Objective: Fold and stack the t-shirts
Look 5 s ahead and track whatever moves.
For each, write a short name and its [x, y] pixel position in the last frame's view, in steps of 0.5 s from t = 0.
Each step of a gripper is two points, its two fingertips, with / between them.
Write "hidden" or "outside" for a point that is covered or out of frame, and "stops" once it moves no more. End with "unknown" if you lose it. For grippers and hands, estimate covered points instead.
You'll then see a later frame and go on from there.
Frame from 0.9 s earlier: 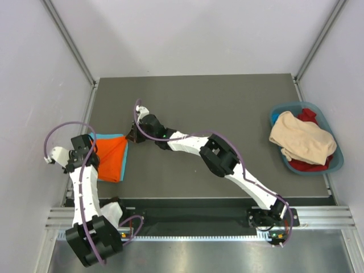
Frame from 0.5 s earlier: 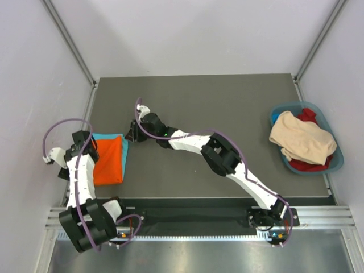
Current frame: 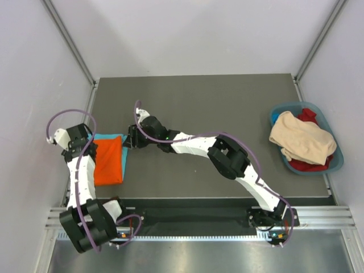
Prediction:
robot's left gripper: [84, 159]/[89, 150] [88, 155]/[94, 147] [89, 155]/[95, 147] [88, 152]/[94, 145] [87, 145]/[93, 138] [89, 145]/[96, 138] [89, 139]/[95, 132] [93, 144]/[99, 138] stops
robot's right gripper: [123, 145]/[130, 143] [116, 140]/[122, 138] [117, 142]/[123, 140] [123, 142]/[123, 142] [125, 139]/[125, 139] [124, 139]/[129, 137] [127, 154]/[131, 153] [123, 171]/[127, 169] [120, 175]/[125, 173] [124, 176]/[124, 176] [127, 175]/[128, 175]

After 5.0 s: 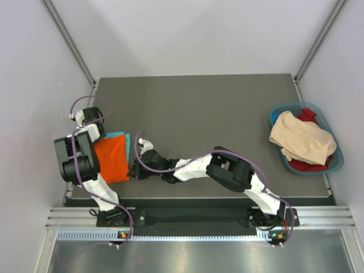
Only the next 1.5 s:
robot's left gripper: [92, 145]/[98, 139] [94, 132]/[108, 122] [133, 124]/[148, 119] [167, 134]/[180, 136]
robot's right gripper: [128, 175]/[128, 175] [135, 177]/[149, 173] [183, 146]/[200, 143] [203, 143]/[223, 141]

